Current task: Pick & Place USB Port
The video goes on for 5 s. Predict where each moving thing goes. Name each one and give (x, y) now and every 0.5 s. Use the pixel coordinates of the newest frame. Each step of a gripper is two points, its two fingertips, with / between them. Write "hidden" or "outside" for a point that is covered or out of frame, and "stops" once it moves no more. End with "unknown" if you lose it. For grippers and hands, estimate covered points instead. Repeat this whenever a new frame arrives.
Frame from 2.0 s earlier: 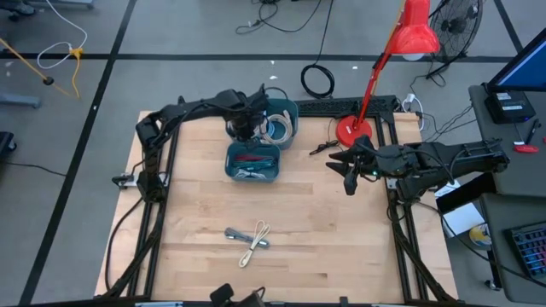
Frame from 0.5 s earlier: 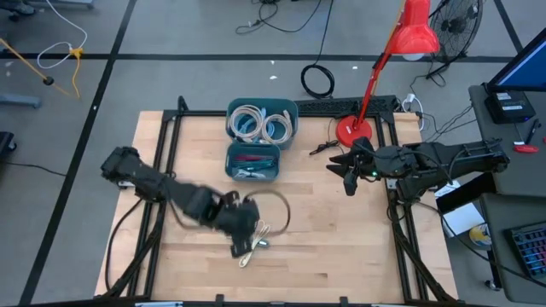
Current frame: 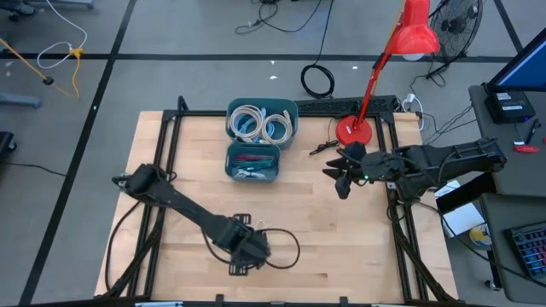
gray bundled USB cable: hidden hidden hidden hidden (241, 238) hidden hidden hidden hidden hidden (253, 165)
white bundled USB cable: (255, 243) (255, 243) (255, 243) hidden hidden hidden hidden hidden (275, 246) stops
robot's left gripper: (246, 241)/(245, 252) (247, 236)/(244, 248) (246, 234)/(246, 239) (240, 236)/(240, 247) (233, 231)/(233, 232) (235, 206)/(235, 207) (244, 196)/(244, 197) (249, 210)/(249, 210) (248, 209)/(248, 210) (250, 164)/(250, 164) (254, 158)/(254, 158)
robot's right gripper: (323, 169)/(326, 164) (321, 176)/(324, 171) (320, 186)/(323, 180) (320, 190)/(323, 184) (319, 190)/(321, 184) (317, 188)/(320, 181) (317, 188)/(320, 182) (317, 188)/(320, 182) (317, 188)/(320, 182) (318, 193)/(320, 186) (323, 192)/(324, 185)

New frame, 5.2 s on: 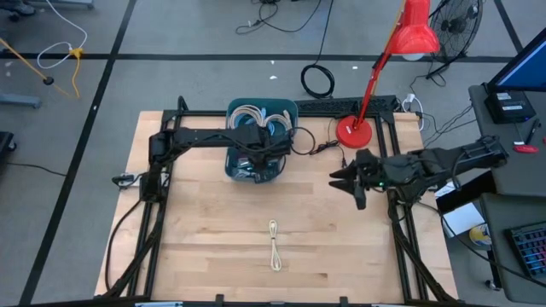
white bundled USB cable: (275, 246) (275, 246) (275, 246) (275, 246) (275, 246) (275, 246) (275, 246) (275, 246) (275, 246) (273, 235) (270, 218)
robot's left gripper: (259, 161)/(259, 162) (250, 170)/(250, 171) (249, 168)/(250, 173) (258, 159)/(261, 166) (271, 214)/(276, 222) (289, 247)/(297, 250) (283, 246)/(289, 247) (276, 237)/(278, 238) (275, 239)/(279, 241) (268, 238)/(279, 243) (270, 245)/(271, 246)
robot's right gripper: (328, 184)/(329, 177) (332, 177)/(333, 170) (332, 173)/(333, 167) (332, 173)/(333, 167) (336, 176)/(338, 171) (340, 189)/(341, 183) (343, 196)/(343, 188) (347, 196)/(346, 189) stops

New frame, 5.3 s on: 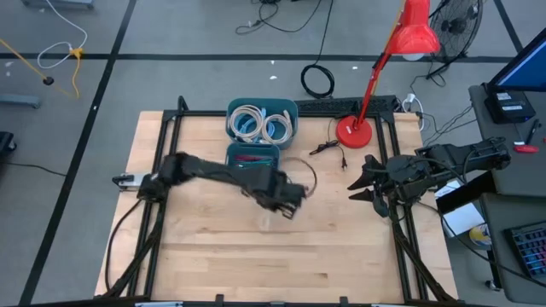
white bundled USB cable: (268, 207) (248, 143) (259, 151) (254, 153) hidden hidden hidden hidden hidden hidden (253, 157)
robot's left gripper: (269, 211)/(269, 211) (249, 146)/(249, 146) (259, 152)/(259, 152) (254, 154)/(254, 154) (250, 155)/(250, 156) (252, 142)/(251, 149) (255, 170)/(256, 171) (243, 190)/(243, 190) (246, 181)/(246, 181) (257, 191)/(257, 191) (283, 174)/(283, 174)
robot's right gripper: (349, 197)/(348, 189) (344, 195)/(343, 188) (340, 177)/(342, 171) (339, 177)/(341, 172) (339, 177)/(341, 172) (339, 176)/(341, 171) (340, 176)/(342, 171) (340, 176)/(342, 171) (339, 176)/(342, 171) (339, 176)/(342, 171) (338, 188)/(338, 188)

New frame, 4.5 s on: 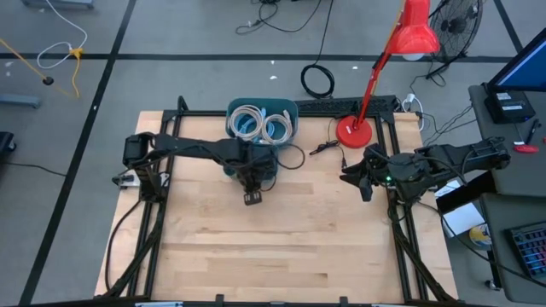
robot's left gripper: (257, 191)/(257, 191) (283, 174)/(283, 174) (283, 173)/(283, 173) (285, 172)/(285, 172) (287, 172)/(287, 172) (286, 172)/(286, 172) (285, 172)/(285, 172) (285, 172)/(285, 172) (285, 172)/(285, 172) (285, 172)/(285, 172) (292, 166)/(292, 166)
robot's right gripper: (339, 176)/(342, 171) (338, 188)/(338, 188) (347, 184)/(347, 184) (344, 190)/(344, 190) (342, 187)/(342, 187) (340, 185)/(340, 185) (338, 187)/(338, 187) (338, 186)/(338, 186) (341, 179)/(341, 179) (341, 178)/(341, 178) (342, 175)/(342, 175)

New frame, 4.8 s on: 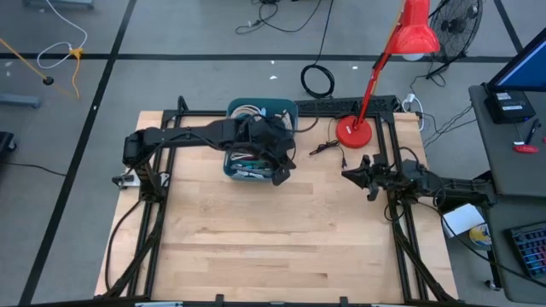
robot's left gripper: (295, 167)/(295, 167) (267, 162)/(267, 162) (239, 163)/(239, 163) (224, 169)/(224, 169) (216, 165)/(216, 165) (218, 173)/(218, 173) stops

